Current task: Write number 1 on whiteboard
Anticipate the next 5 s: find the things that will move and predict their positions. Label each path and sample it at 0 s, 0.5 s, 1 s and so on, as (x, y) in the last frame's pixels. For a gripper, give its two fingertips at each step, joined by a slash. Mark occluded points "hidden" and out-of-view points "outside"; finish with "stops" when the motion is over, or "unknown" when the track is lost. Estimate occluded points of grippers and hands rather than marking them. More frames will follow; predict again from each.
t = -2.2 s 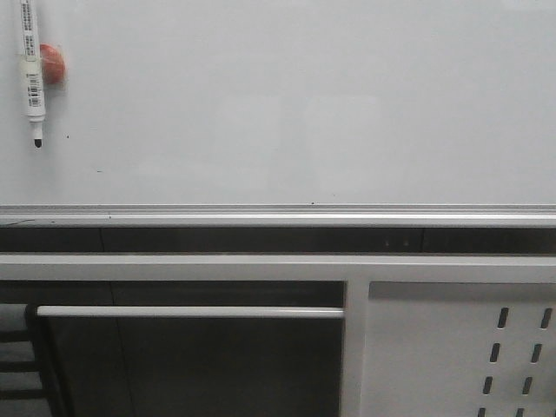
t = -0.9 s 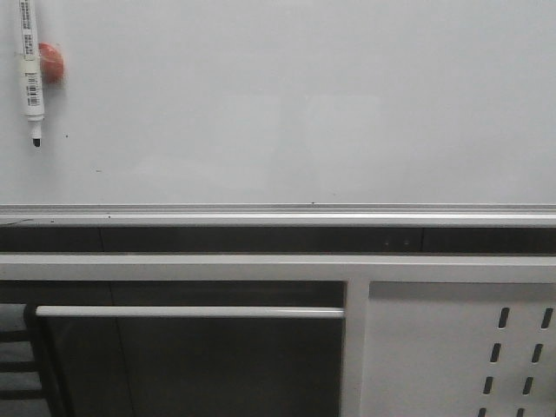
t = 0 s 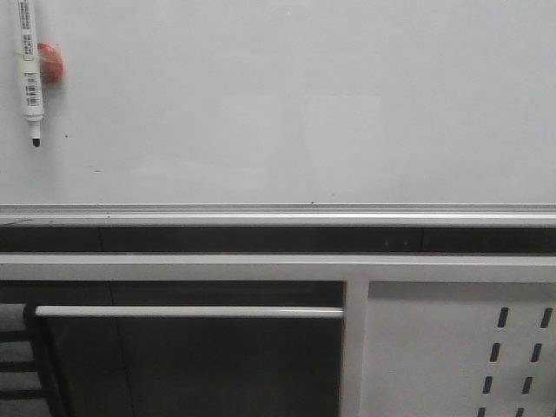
white marker with red magnet: (31, 56) (31, 56) (31, 56) (31, 56) (31, 56) (31, 56) (31, 56) (31, 56) (46, 58) (70, 66) (113, 95)
robot's left gripper: outside outside outside outside outside/(18, 77) outside/(38, 87) (18, 87)/(59, 90) (24, 101)/(56, 103) (31, 100)/(42, 101) (62, 109)/(72, 111) (104, 142)/(113, 146)

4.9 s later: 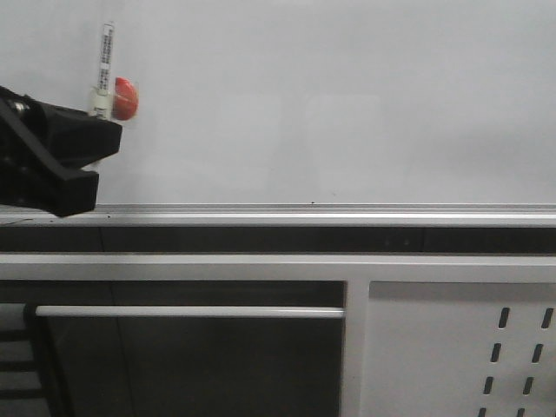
white marker with red magnet: (104, 89) (150, 116) (162, 189) (182, 180) (222, 192) (243, 153) (262, 161) (270, 153) (286, 147) (294, 135) (296, 143)
robot's left gripper: (94, 131)/(103, 134) (131, 168)/(139, 175) (124, 236)/(129, 247) (144, 220)/(146, 232) (171, 231)/(172, 245) (201, 200)/(204, 213) (208, 203)/(211, 217) (220, 194)/(224, 207) (232, 193)/(235, 206) (239, 180)/(243, 193) (239, 180)/(243, 193)
robot's right gripper: outside outside outside (448, 11)/(456, 21) outside/(423, 12) outside/(416, 13) (360, 49)/(392, 84) (354, 63)/(387, 95) (352, 60)/(384, 93) (348, 51)/(381, 86) (361, 69)/(373, 81)

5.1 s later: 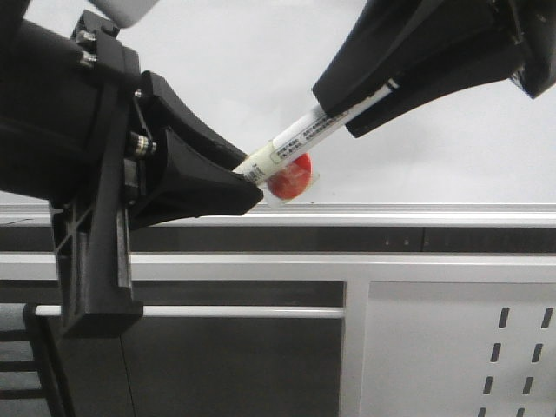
white marker with red magnet: (296, 146) (300, 146) (310, 135) (330, 106) (407, 45) (485, 20) (517, 18) (520, 1) (527, 0) (524, 1) (502, 1)
robot's left gripper: (239, 180)/(243, 193) (243, 157)/(256, 195) (207, 114)/(233, 180) (137, 175)/(159, 242) (131, 213)/(149, 255) (150, 190)/(151, 190) (54, 190)/(55, 190) outside outside stops
robot's right gripper: (361, 70)/(373, 81) (365, 75)/(375, 86) (364, 75)/(373, 84) (378, 61)/(388, 68) outside outside outside outside outside outside outside

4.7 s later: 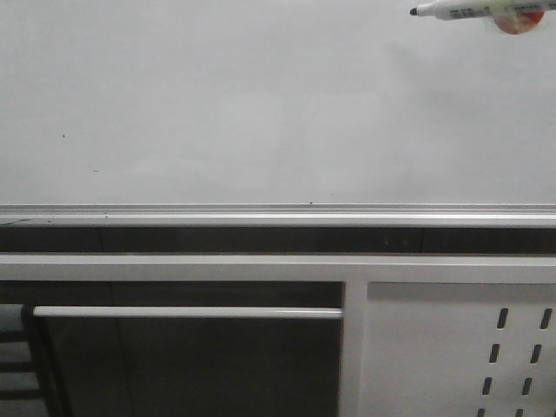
white marker with red magnet: (520, 2) (491, 1) (479, 0) (465, 22) (449, 54) (449, 72) (458, 76) (442, 164) (408, 225) (384, 186) (365, 139)
robot's left gripper: outside outside outside outside outside outside outside (15, 250)/(15, 258) (27, 270)/(29, 335) (141, 264)/(150, 324) (141, 174)/(158, 221)
robot's right gripper: outside outside outside outside (536, 29)/(547, 28) outside outside outside (534, 157)/(537, 160) (504, 142)/(510, 146) (487, 54)/(495, 60)

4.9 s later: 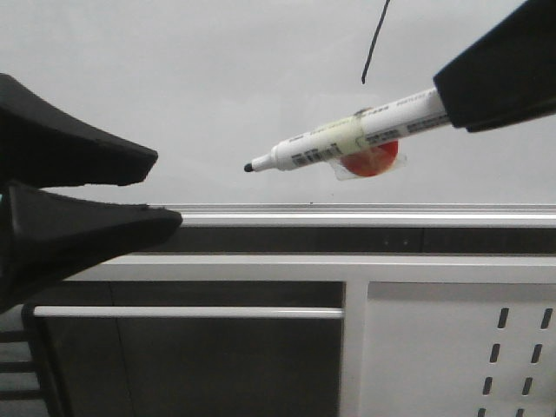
white marker with red magnet: (368, 130) (350, 175) (322, 193) (307, 190) (297, 185) (288, 179) (288, 179) (286, 167) (244, 100) (158, 47) (125, 59)
robot's left gripper: (143, 182)/(159, 230) (158, 196)/(167, 253) (199, 164)/(203, 224) (195, 170)/(199, 229) (220, 185)/(224, 242) (229, 197)/(233, 237) (227, 205)/(230, 224) (223, 202)/(227, 220) (198, 152)/(206, 165) (127, 91)/(138, 100) (46, 91)/(58, 96)
robot's right gripper: (490, 63)/(497, 69) (457, 103)/(465, 108) (427, 115)/(435, 121) (418, 105)/(426, 113) (400, 92)/(409, 100) (396, 98)/(404, 106) (396, 99)/(404, 107) (380, 70)/(413, 100) outside outside outside

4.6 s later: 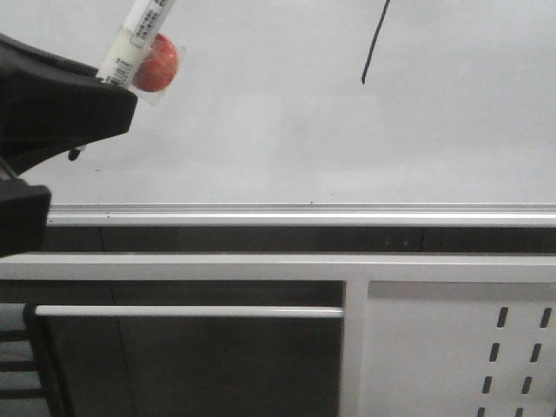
white marker with red magnet: (135, 40) (122, 64) (108, 88) (94, 82) (93, 47) (91, 22) (78, 12) (96, 17) (135, 55) (166, 56) (169, 63)
robot's left gripper: (110, 97)/(121, 106) (45, 89)/(58, 94) (80, 167)/(93, 171) (73, 162)/(86, 165) (79, 120)/(91, 123) (89, 81)/(102, 84) (74, 70)/(86, 70) (86, 61)/(98, 60) (138, 119)/(149, 119) (161, 107)/(172, 107) (167, 117)/(178, 116)

